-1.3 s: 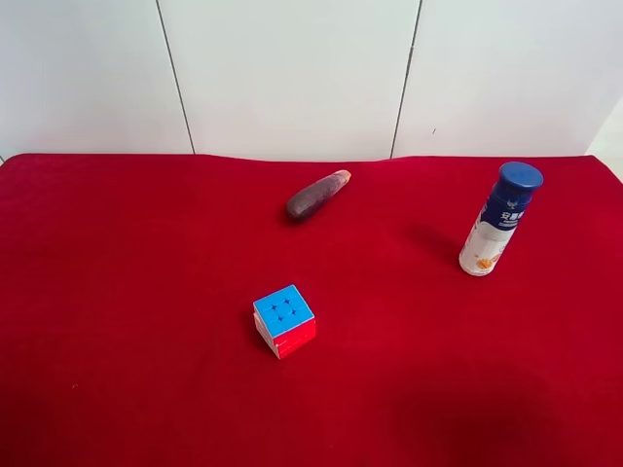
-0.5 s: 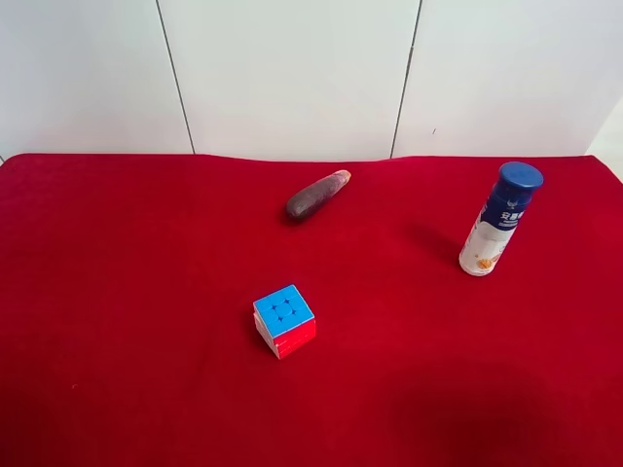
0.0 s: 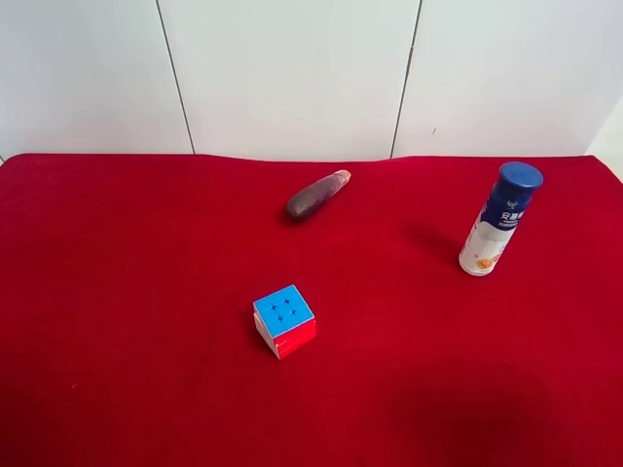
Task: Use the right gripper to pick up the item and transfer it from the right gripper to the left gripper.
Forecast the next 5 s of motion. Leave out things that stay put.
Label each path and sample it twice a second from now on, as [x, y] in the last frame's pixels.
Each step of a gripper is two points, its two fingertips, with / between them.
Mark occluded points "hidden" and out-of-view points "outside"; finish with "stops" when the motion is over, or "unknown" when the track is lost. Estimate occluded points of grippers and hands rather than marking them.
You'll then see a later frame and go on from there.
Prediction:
blue and white yogurt bottle: [499, 220] [499, 220] [499, 220] [499, 220] [499, 220] [499, 220] [499, 220] [497, 220] [497, 219] [503, 206] [507, 176]
right gripper: outside outside outside [591, 168]/[621, 170] [545, 180]/[601, 180] [498, 193]/[579, 191] [484, 201]/[557, 199] [482, 207]/[537, 205] [481, 210]/[523, 210] [487, 197]/[531, 197] [490, 167]/[541, 166]

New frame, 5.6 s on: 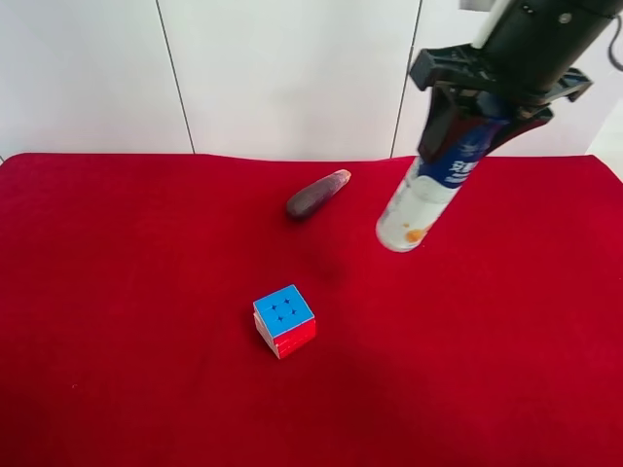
blue and white yogurt bottle: [443, 171] [361, 175] [279, 178] [219, 185] [185, 198] [179, 199] [180, 200] [186, 212] [190, 217] stops
left gripper: outside outside outside outside [60, 358]/[30, 234] [126, 331]/[92, 204] [188, 314]/[150, 181] [195, 325]/[158, 192] [197, 320]/[165, 203] [193, 290]/[171, 229] [192, 290]/[171, 229]
right gripper: [423, 160]/[481, 157] [340, 159]/[398, 158] [256, 159]/[314, 160] [195, 163]/[254, 166] [163, 174]/[223, 177] [158, 177]/[218, 179] [158, 178]/[219, 180] [165, 197]/[228, 192] [170, 205]/[232, 197] stops

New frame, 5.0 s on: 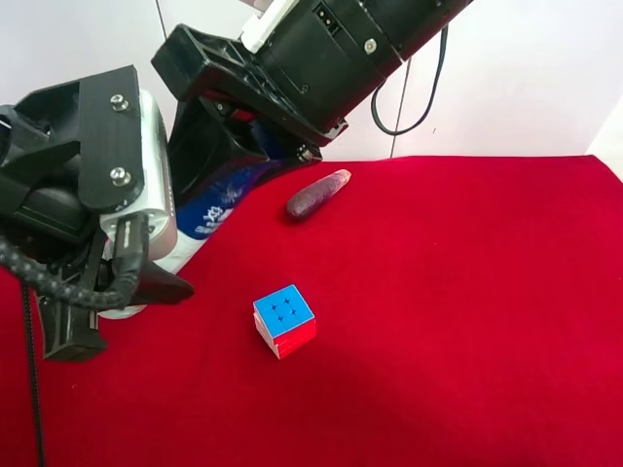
blue and white yogurt bottle: [190, 216] [186, 228] [185, 231] [185, 231] [185, 231] [185, 231] [185, 230] [190, 221] [192, 217] [166, 207] [126, 219]
left gripper: [193, 290]/[171, 229] [186, 295]/[165, 234] [186, 296]/[164, 235] [186, 296]/[165, 235] [186, 296]/[165, 235] [186, 296]/[165, 235] [186, 295]/[165, 235] [193, 286]/[171, 226] [196, 282]/[173, 222] [174, 270]/[143, 218] [142, 269]/[105, 232]
right gripper: [171, 204]/[235, 197] [170, 222]/[261, 194] [191, 247]/[285, 207] [250, 221]/[360, 169] [468, 279]/[515, 183] outside [621, 465]/[612, 419] [621, 465]/[615, 405] outside outside outside

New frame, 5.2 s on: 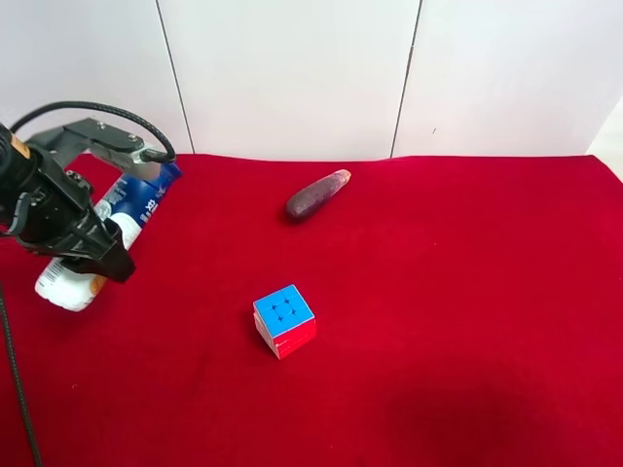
blue and white yogurt bottle: [110, 232] [122, 241] [134, 251] [142, 262] [148, 274] stops
left gripper: [129, 275]/[93, 243] [141, 280]/[106, 252] [152, 284]/[120, 261] [162, 284]/[117, 265] [171, 283]/[111, 269] [149, 225]/[78, 212] [28, 176]/[12, 162] outside outside outside outside

